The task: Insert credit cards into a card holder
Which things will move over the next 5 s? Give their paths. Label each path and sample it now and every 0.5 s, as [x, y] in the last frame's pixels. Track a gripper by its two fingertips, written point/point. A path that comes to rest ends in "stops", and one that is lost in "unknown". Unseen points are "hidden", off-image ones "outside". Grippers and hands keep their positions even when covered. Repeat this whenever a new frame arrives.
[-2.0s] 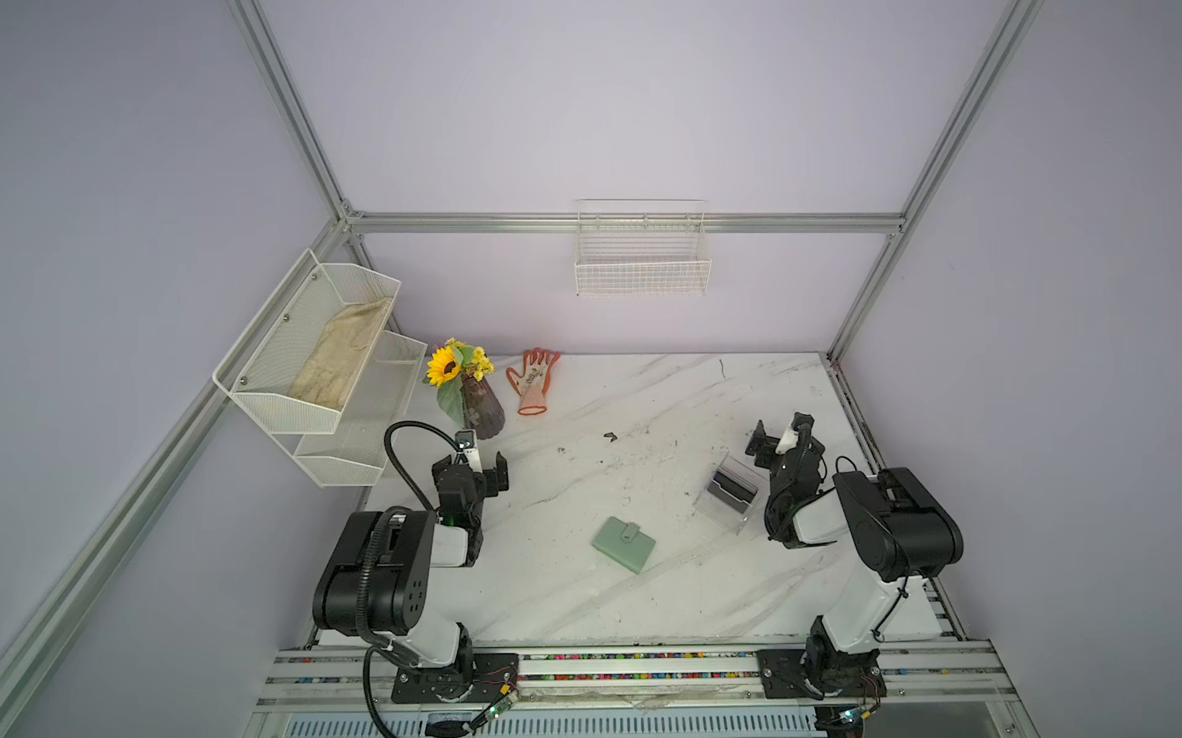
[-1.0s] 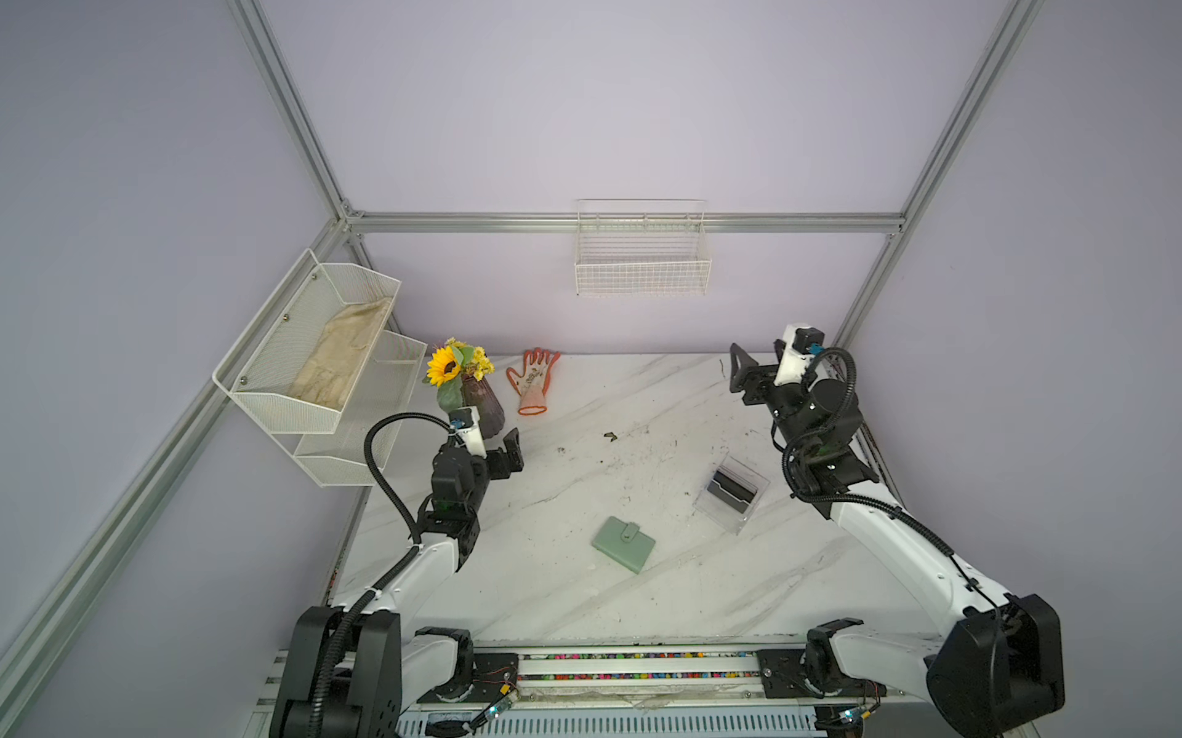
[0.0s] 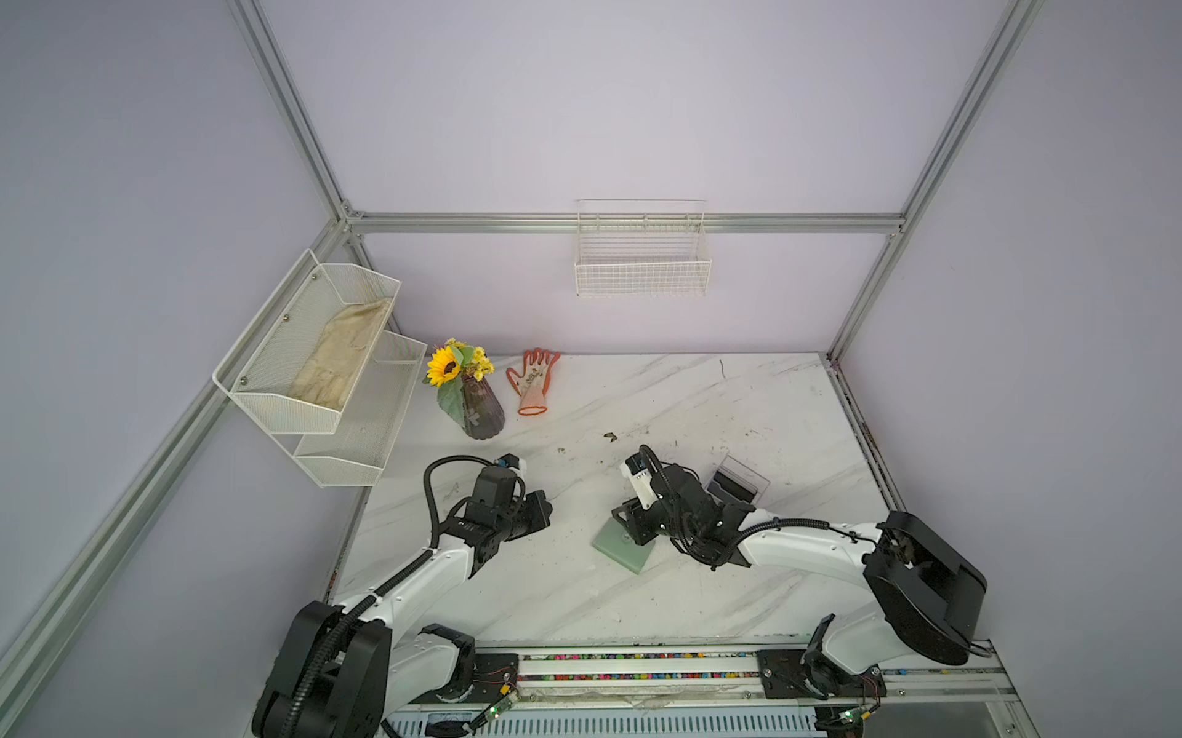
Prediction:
robot's left gripper: [550, 506]/[550, 506] [592, 520]/[592, 520] [607, 527]/[607, 527] [626, 497]/[626, 497] [605, 456]/[605, 456] [577, 509]/[577, 509] [582, 513]/[582, 513] [587, 513]/[587, 513] [589, 517]/[589, 517] [591, 506]/[591, 506] [600, 517]/[600, 517]
robot's right gripper: [612, 514]/[622, 508] [629, 533]/[636, 528] [638, 563]/[644, 559] [629, 564]/[635, 561] [598, 547]/[604, 545] [602, 540]/[608, 540] [615, 537]/[624, 536] [604, 520]/[618, 515] [608, 526]/[619, 522] stops

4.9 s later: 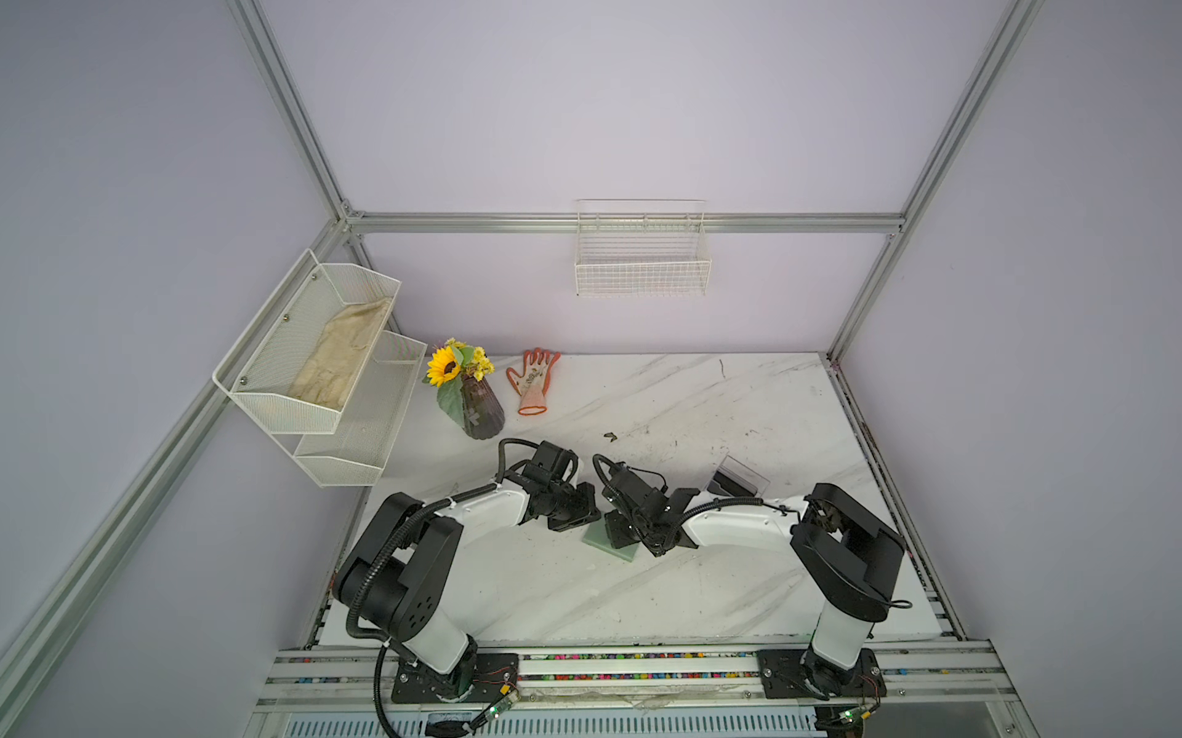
robot's right gripper: [612, 529]/[615, 528] [611, 528]/[611, 528] [622, 530]/[623, 530] [623, 532]/[636, 528] [618, 535]/[631, 532] [619, 535]/[629, 533] [624, 534]/[625, 534] [625, 529]/[625, 529] [623, 515]/[626, 515] [627, 515]/[637, 511] [623, 530]/[633, 525]

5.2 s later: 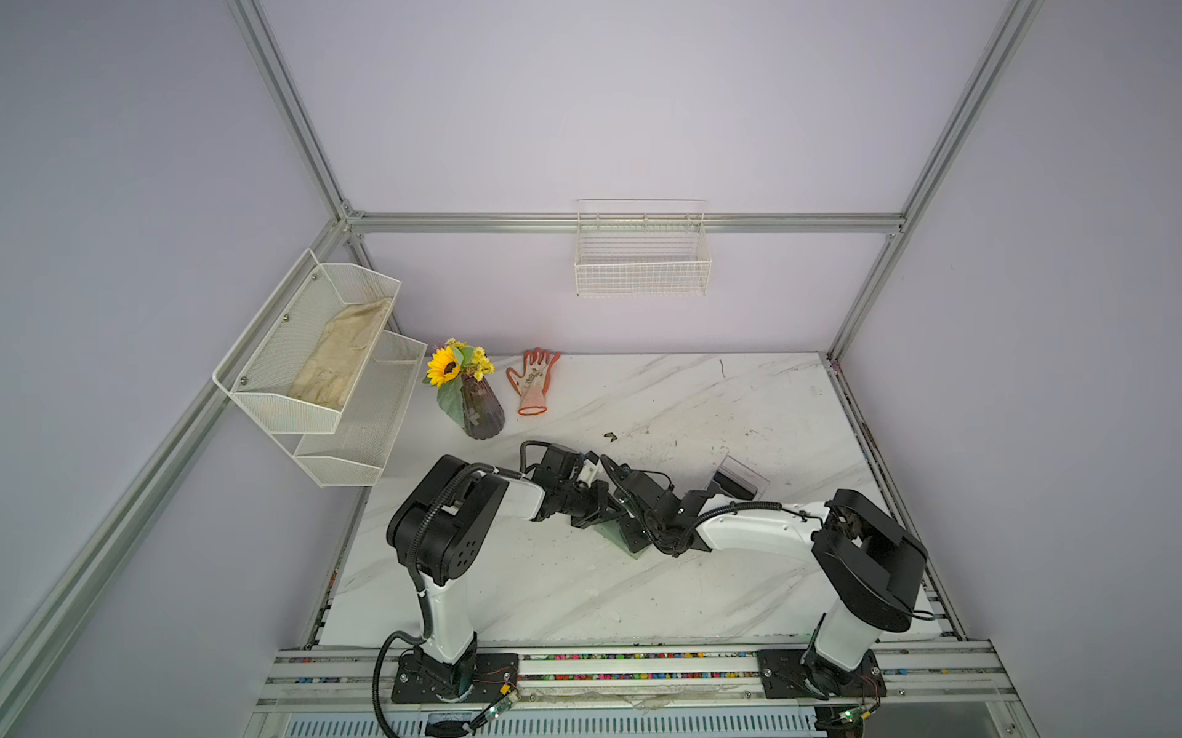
robot's right gripper: [624, 527]/[634, 521] [628, 523]/[630, 522] [630, 524]/[638, 519] [631, 523]/[638, 520] [633, 525]/[637, 523] [636, 521]/[637, 520] [648, 516]/[648, 516] [664, 519]/[664, 519] [637, 509]/[649, 503] [639, 522]/[649, 515] [643, 522]/[648, 519]

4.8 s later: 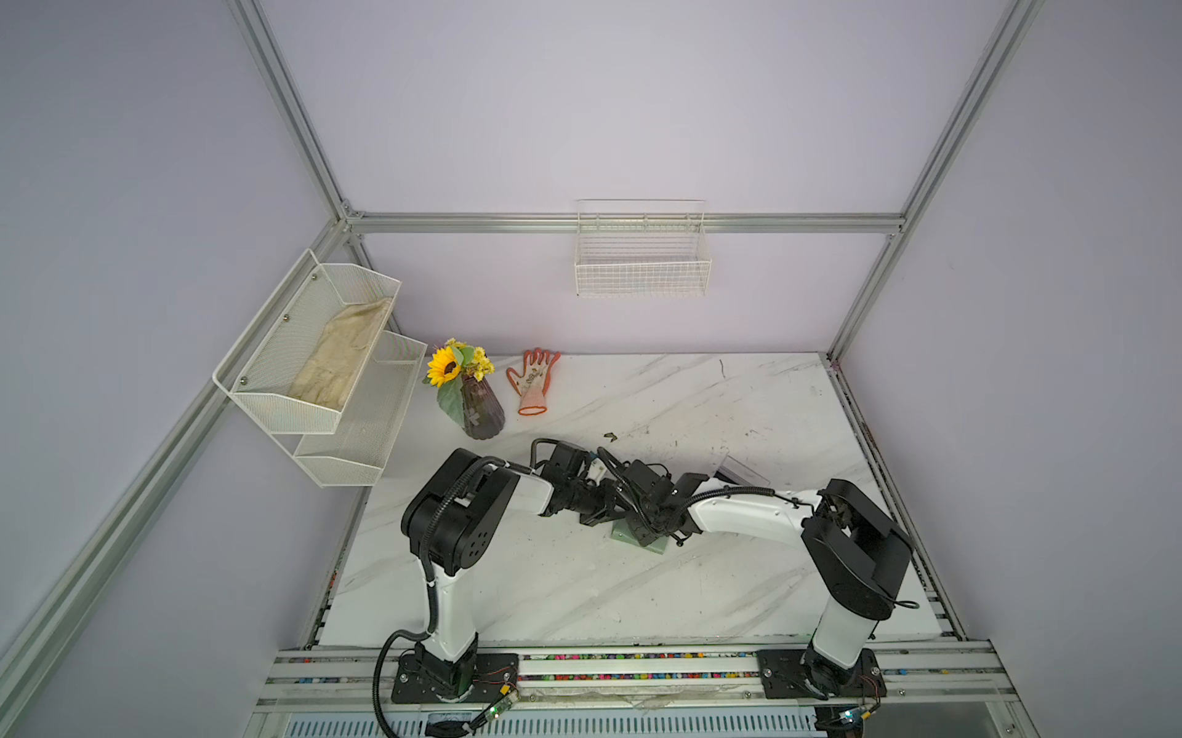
robot's left gripper: [631, 521]/[631, 521] [631, 521]/[631, 521] [631, 521]/[631, 521] [631, 521]/[631, 521] [631, 521]/[631, 521] [632, 518]/[632, 518] [619, 514]/[619, 514] [593, 517]/[593, 517] [587, 538]/[587, 538] [593, 540]/[593, 540] [611, 522]/[611, 522]
robot's right gripper: [642, 522]/[649, 518] [643, 523]/[648, 520] [647, 521]/[650, 520] [651, 518]/[651, 518] [657, 512]/[657, 512] [676, 513]/[680, 512] [661, 508]/[678, 503] [653, 529]/[670, 522] [641, 535]/[659, 528] [641, 539]/[647, 537] [651, 548]/[654, 548]

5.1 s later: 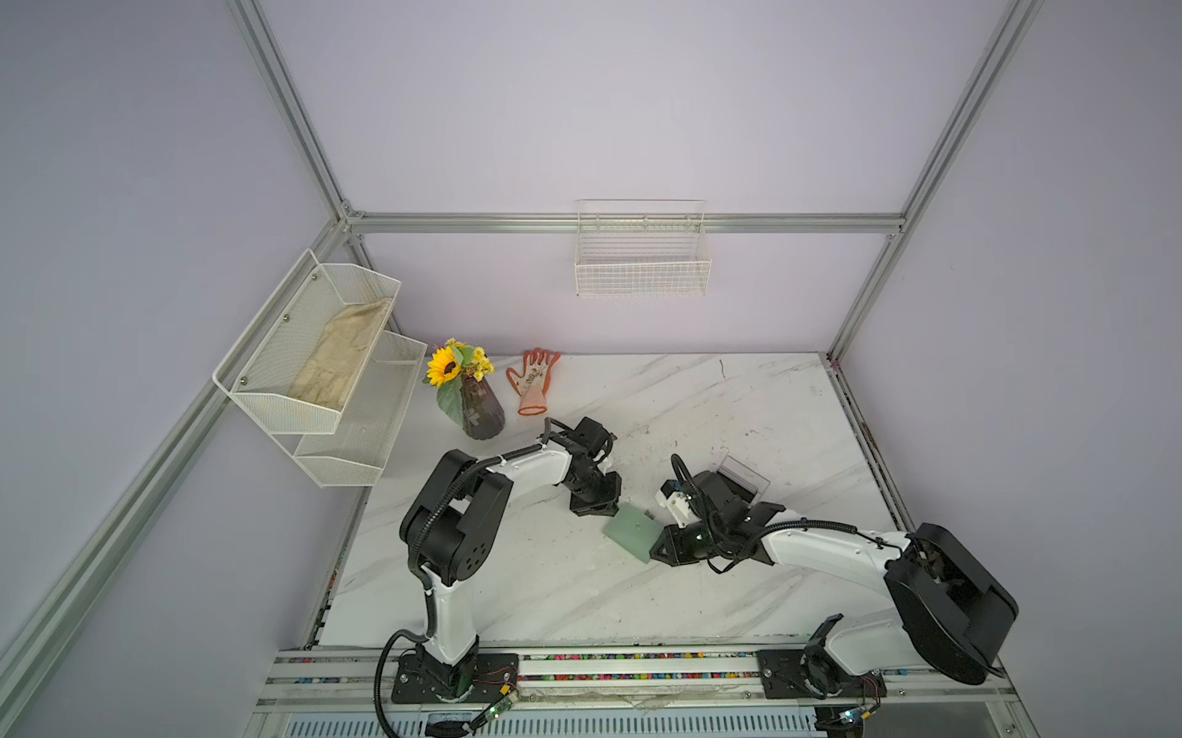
robot's left gripper: [618, 514]/[618, 514] [645, 483]/[645, 483] [614, 490]/[614, 490] [596, 522]/[596, 522] [596, 518]/[596, 518] [594, 527]/[594, 527] [605, 538]/[605, 538] [620, 535]/[620, 535] stops
robot's right gripper: [651, 554]/[655, 554] [635, 547]/[646, 546] [627, 524]/[650, 518] [628, 530]/[652, 522] [628, 532]/[649, 525] [628, 529]/[644, 524] [631, 533]/[647, 528] [626, 536]/[642, 532] [640, 523]/[656, 521] stops

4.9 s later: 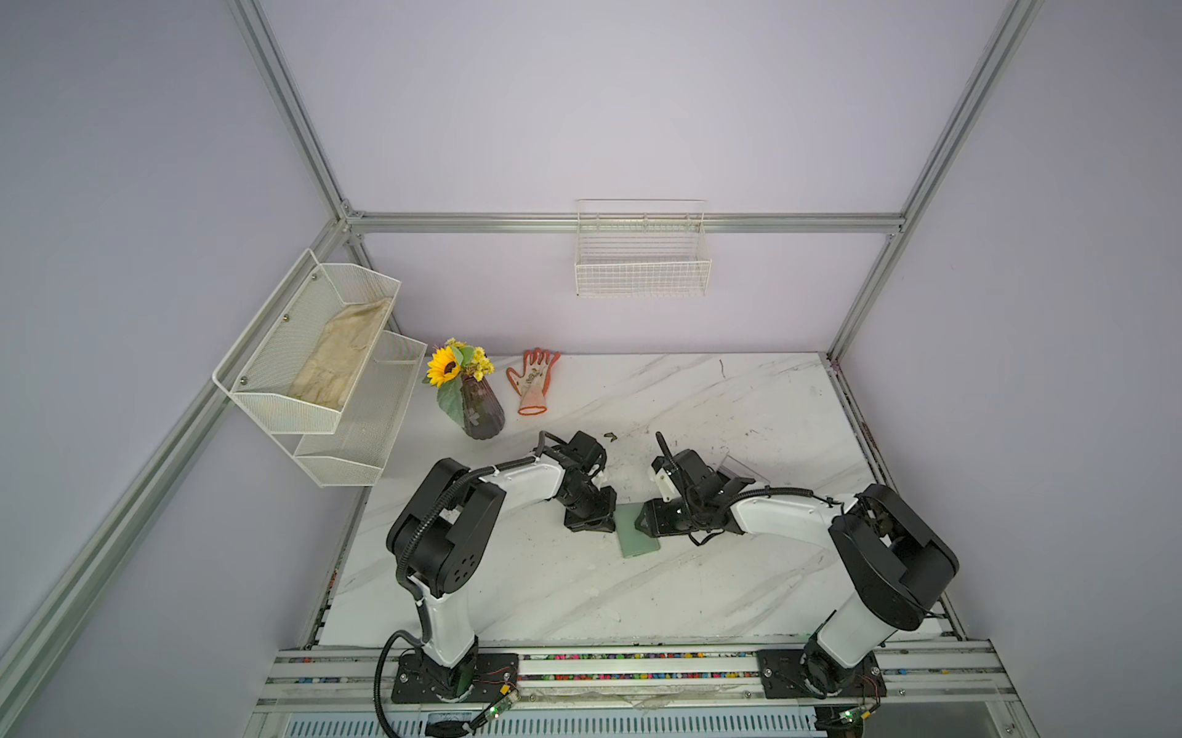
robot's left gripper: [615, 528]/[615, 528] [619, 528]/[619, 528] [619, 528]/[619, 528] [620, 527]/[620, 527] [622, 527]/[622, 527] [622, 527]/[622, 527] [616, 525]/[616, 525] [607, 517]/[607, 517] [578, 491]/[578, 491] [584, 485]/[584, 485] [598, 484]/[598, 484]
robot's right gripper: [636, 526]/[652, 525] [634, 528]/[650, 527] [634, 523]/[650, 522] [634, 524]/[650, 523] [631, 521]/[647, 520] [623, 518]/[640, 517] [625, 516]/[636, 516] [616, 523]/[629, 523] [592, 527]/[608, 525] [595, 533]/[608, 532] [593, 538]/[606, 537]

